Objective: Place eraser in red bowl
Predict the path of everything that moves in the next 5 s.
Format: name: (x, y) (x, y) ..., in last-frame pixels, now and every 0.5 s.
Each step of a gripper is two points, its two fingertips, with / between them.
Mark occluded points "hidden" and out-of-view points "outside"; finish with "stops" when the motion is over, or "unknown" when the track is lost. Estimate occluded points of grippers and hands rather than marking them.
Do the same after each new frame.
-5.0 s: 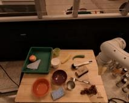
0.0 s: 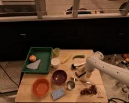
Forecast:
robot's right gripper: (88, 78)/(85, 66) (87, 78)/(85, 66) (87, 78)/(85, 66) (87, 78)/(85, 66) (88, 78)/(86, 66) (88, 78)/(86, 66) (88, 78)/(86, 66) (87, 78)/(84, 66) (87, 78)/(82, 66) (85, 77)/(81, 68) (83, 73)/(82, 72)

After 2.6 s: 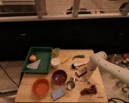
wooden-backed eraser: (82, 72) (82, 72) (82, 72) (82, 72) (82, 72) (82, 72) (82, 72) (80, 73) (78, 74) (75, 75) (73, 76)
robot's right gripper: (88, 78)/(86, 66) (88, 78)/(86, 66) (87, 78)/(84, 66) (87, 78)/(82, 66) (84, 77)/(81, 69) (83, 73)/(83, 72) (84, 72)/(83, 71) (86, 70)/(86, 69) (87, 68)/(87, 67) (85, 69)/(85, 68) (82, 70)/(81, 69)

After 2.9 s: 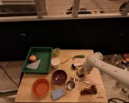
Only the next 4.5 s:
wooden-backed eraser: (83, 72) (80, 73) (78, 74) (76, 75) (73, 76) (71, 77) (68, 78) (66, 79) (64, 80) (61, 81)
robot's right gripper: (84, 72)/(83, 72) (86, 70)/(85, 69) (87, 68)/(87, 67) (85, 68)/(85, 67) (83, 69)/(82, 68) (78, 71)/(78, 70) (73, 74)/(72, 73) (67, 76)/(66, 75) (64, 78)/(63, 77) (61, 78)/(61, 78)

